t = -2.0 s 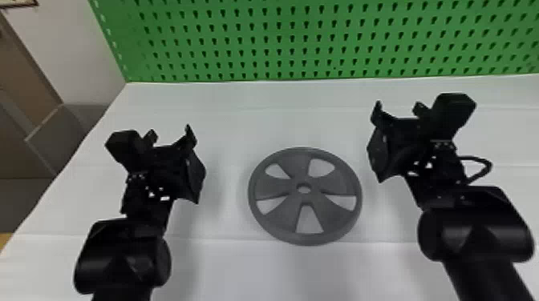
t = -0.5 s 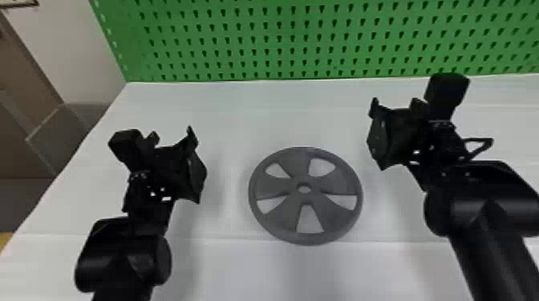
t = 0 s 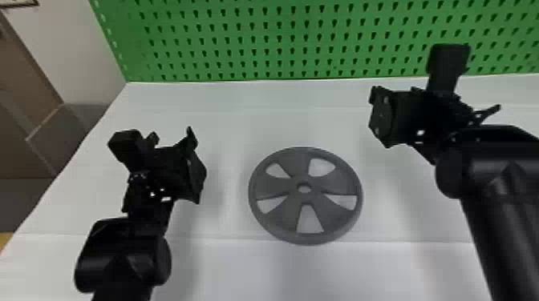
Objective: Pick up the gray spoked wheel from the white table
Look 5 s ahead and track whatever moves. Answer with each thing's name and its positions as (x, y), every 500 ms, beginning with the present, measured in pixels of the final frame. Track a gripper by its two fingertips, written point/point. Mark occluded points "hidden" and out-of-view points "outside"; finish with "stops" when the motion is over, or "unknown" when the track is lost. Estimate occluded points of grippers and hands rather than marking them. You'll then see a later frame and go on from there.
robot's left gripper: (163, 135)/(195, 130) (163, 135)/(194, 130) (161, 135)/(193, 130) (163, 133)/(195, 129) (169, 130)/(201, 127) (173, 127)/(205, 126) stops
robot's right gripper: (376, 90)/(411, 91) (382, 83)/(419, 84) (386, 93)/(423, 95) (391, 111)/(429, 111) (383, 137)/(418, 140) (383, 163)/(418, 164) (381, 184)/(416, 181) (376, 191)/(411, 191) stops

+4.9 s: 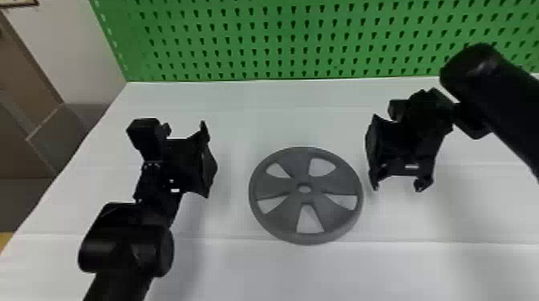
robot's right gripper: (379, 191)/(416, 192) (362, 184)/(400, 191) (349, 181)/(384, 192) (352, 174)/(387, 185) (353, 182)/(389, 192) (348, 184)/(383, 193) (344, 193)/(379, 203) (343, 198)/(378, 207) (339, 202)/(373, 211) (341, 201)/(374, 209) (343, 199)/(374, 206)

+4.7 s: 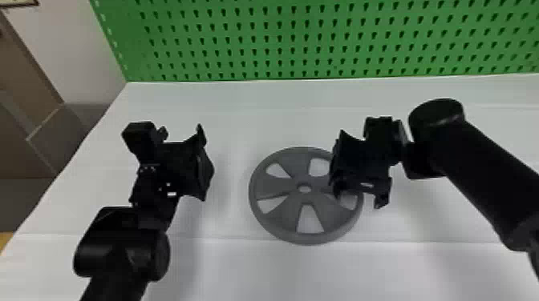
gray spoked wheel: (306, 195) (306, 195) (306, 195) (306, 195) (306, 195) (306, 195) (306, 195) (309, 194) (314, 182) (320, 171) (326, 154)
robot's right gripper: (342, 200)/(375, 207) (343, 199)/(374, 205) (345, 199)/(376, 205) (343, 201)/(375, 208) (343, 201)/(375, 208) (350, 204)/(371, 209) (358, 200)/(365, 201) (356, 204)/(368, 206) (361, 206)/(365, 206) (364, 203)/(368, 203) (382, 157)/(385, 157)

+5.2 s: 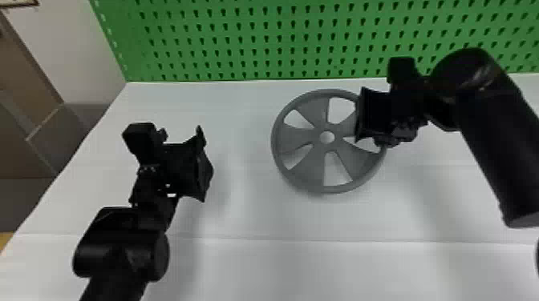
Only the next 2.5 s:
gray spoked wheel: (329, 140) (328, 119) (337, 111) (340, 105) (343, 98) (344, 94)
robot's left gripper: (172, 132)/(204, 130) (165, 132)/(198, 130) (161, 129)/(194, 127) (159, 125)/(192, 122) stops
robot's right gripper: (383, 144)/(387, 144) (381, 127)/(385, 127) (391, 116)/(395, 116) (405, 98)/(410, 99) stops

